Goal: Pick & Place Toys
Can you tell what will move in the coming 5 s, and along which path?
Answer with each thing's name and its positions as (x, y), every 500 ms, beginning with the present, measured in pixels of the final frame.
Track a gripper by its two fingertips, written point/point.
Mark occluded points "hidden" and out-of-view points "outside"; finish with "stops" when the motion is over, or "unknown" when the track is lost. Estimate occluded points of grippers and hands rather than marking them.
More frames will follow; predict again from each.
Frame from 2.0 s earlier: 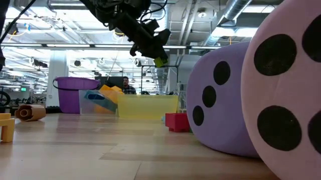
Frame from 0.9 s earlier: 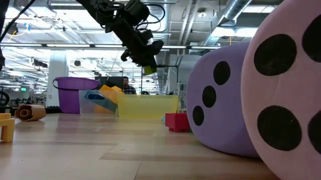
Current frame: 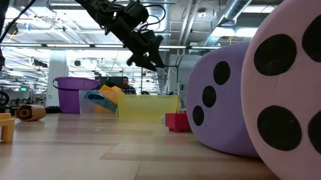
robot's left gripper: (158, 70)/(164, 67) (178, 52)/(177, 41) (181, 76)/(175, 66) (177, 114)/(174, 115) (186, 100)/(187, 98) (178, 110)/(178, 110) (169, 116)/(168, 117) (168, 120)/(171, 120) (175, 115)/(177, 116) (175, 115)/(176, 116) (167, 122)/(169, 123)

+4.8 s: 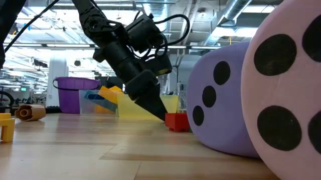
robot's left gripper: (167, 123)/(167, 124) (170, 121)/(172, 121) (181, 104)/(184, 103) (167, 58)/(172, 56) (152, 59)/(160, 56) (168, 55)/(174, 43) (181, 57)/(187, 47) (196, 84)/(209, 77) (203, 102)/(220, 101) (198, 114)/(214, 113) (195, 118)/(212, 116)

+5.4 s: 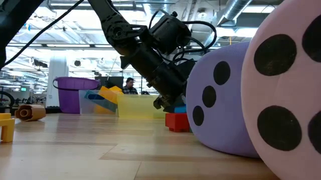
robot's left gripper: (195, 121)/(213, 119) (200, 119)/(210, 118) (224, 69)/(232, 62) (177, 38)/(184, 35) (150, 41)/(157, 40) (153, 44)/(164, 41) (170, 43)/(179, 31) (170, 50)/(182, 39) (190, 78)/(206, 71) (200, 90)/(219, 85) (189, 109)/(208, 106)

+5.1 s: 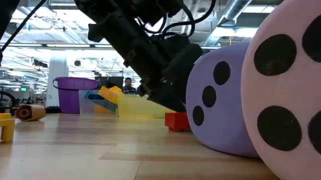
blue block: hidden hidden hidden hidden hidden (156, 39) (158, 99) (159, 114) stops
robot's left gripper: (186, 112)/(204, 110) (174, 123)/(191, 123) (173, 124)/(189, 124) (180, 122)/(188, 122) (184, 57)/(191, 53) (153, 39)/(159, 35) (149, 46)/(158, 42) (162, 47)/(172, 38) (173, 40)/(180, 23) (190, 80)/(208, 55) (170, 98)/(188, 80)

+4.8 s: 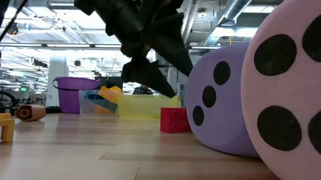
red building block: (176, 120) (176, 120) (176, 120) (176, 119) (172, 117) (167, 116) (177, 104) (167, 60) (154, 72) (150, 97) (149, 110)
robot's left gripper: (175, 94)/(194, 75) (169, 97)/(187, 79) (168, 126)/(190, 112) (166, 124)/(188, 115) (161, 124)/(180, 119) (165, 119)/(177, 116) (184, 107)/(190, 104) (172, 49)/(176, 46) (152, 56)/(156, 54) (152, 62)/(161, 57) (182, 35)/(188, 23)

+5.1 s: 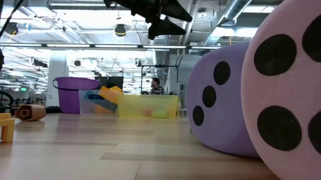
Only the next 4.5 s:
robot's left gripper: (186, 31)/(192, 19) (211, 60)/(216, 44) (241, 74)/(244, 53) (239, 81)/(234, 71) (223, 103)/(211, 101) (204, 124)/(191, 124) (190, 123)/(183, 123) (218, 88)/(211, 87) (230, 93)/(219, 95) (208, 122)/(196, 124)

